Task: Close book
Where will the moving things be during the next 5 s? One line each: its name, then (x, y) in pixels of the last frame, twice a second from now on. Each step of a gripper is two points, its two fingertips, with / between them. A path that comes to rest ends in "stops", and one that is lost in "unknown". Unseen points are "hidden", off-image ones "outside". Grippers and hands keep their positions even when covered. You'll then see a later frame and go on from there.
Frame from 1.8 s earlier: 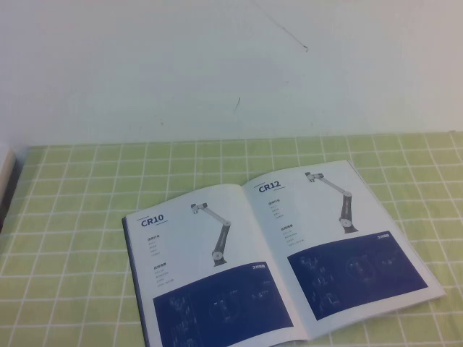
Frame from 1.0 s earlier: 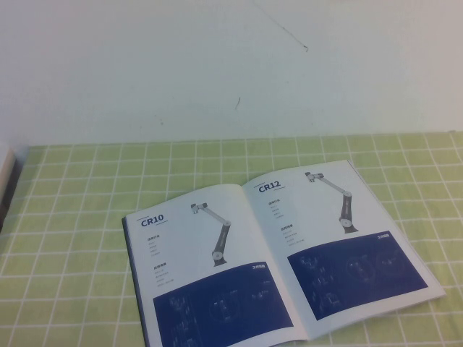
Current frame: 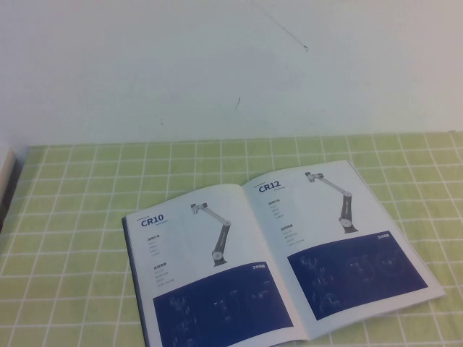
left gripper: outside outside outside outside outside (114, 288)/(120, 288) (116, 284)/(121, 284) (122, 282)/(127, 282) (128, 282)/(133, 282) (130, 288)/(135, 288) (131, 280)/(136, 280)

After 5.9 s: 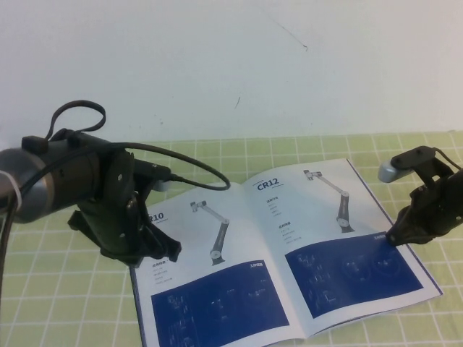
robot catalog book: (272, 258) (271, 259) (270, 259) (270, 260) (270, 260) (287, 254) (304, 248) (320, 242) (320, 246) (319, 249) (318, 252)
left gripper: (132, 265)/(137, 266) (127, 281)/(132, 281) (123, 291)/(128, 292) (121, 293)/(126, 294) (119, 297)/(124, 298) (172, 263)/(176, 266) (226, 228)/(227, 234) (279, 194)/(279, 202) (204, 205)/(210, 233) (128, 216)/(140, 265) (52, 227)/(71, 296)
right gripper: (388, 237)/(393, 244) (377, 244)/(382, 250) (371, 248)/(376, 254) (371, 248)/(376, 254) (371, 248)/(376, 254) (375, 245)/(380, 252) (379, 242)/(384, 249) (383, 239)/(389, 246) outside outside outside

